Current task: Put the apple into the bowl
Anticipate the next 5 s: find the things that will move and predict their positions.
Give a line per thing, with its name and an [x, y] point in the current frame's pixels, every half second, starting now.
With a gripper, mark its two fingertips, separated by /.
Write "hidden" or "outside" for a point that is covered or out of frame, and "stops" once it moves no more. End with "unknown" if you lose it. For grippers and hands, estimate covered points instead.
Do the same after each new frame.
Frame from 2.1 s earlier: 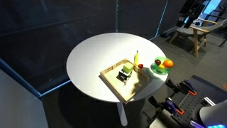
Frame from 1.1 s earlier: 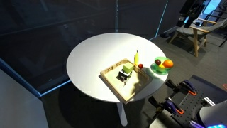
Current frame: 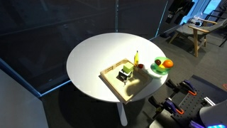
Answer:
gripper: [176, 25]/[168, 24] [169, 26]/[161, 26] [167, 29]/[158, 31] [164, 34]/[158, 37] [163, 34]/[158, 38] [163, 34]/[158, 38] [161, 35]/[156, 40] [154, 41]/[149, 46] [150, 47]/[145, 52] [150, 51]/[145, 57] [150, 55]/[145, 60]

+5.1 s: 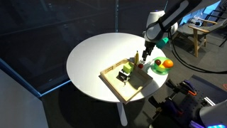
small red apple: [140, 66] [140, 66] [140, 66] [140, 66] [140, 66] [140, 66] [140, 66] [141, 65] [142, 64] [143, 62] [144, 59]
gripper: [150, 56]/[145, 61] [148, 59]/[143, 64] [147, 60]/[142, 65] [147, 61]/[142, 66] [146, 61]/[141, 66] [146, 62]/[141, 67] [146, 62]/[141, 67] [144, 64]/[142, 67] [145, 64]/[143, 66] [147, 61]/[144, 64] [148, 58]/[144, 60]

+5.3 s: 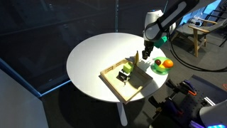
small red apple: [145, 57] [151, 56] [157, 58] [162, 61] [165, 63] [165, 64] [163, 66] stops
gripper: [149, 57]/[146, 59] [155, 56]/[152, 59] [162, 57]/[158, 59] [167, 60]/[163, 63] [170, 63]/[166, 65] [171, 62]/[167, 65] [172, 60]/[166, 65] [171, 58]/[165, 64] [169, 56]/[163, 62] [173, 54]/[167, 60] [179, 50]/[173, 57]

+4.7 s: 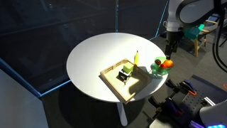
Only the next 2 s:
gripper: [175, 53]/[169, 59] [181, 49]/[174, 57] [179, 45]/[172, 51] [177, 39]/[170, 46] [178, 36]/[169, 42]

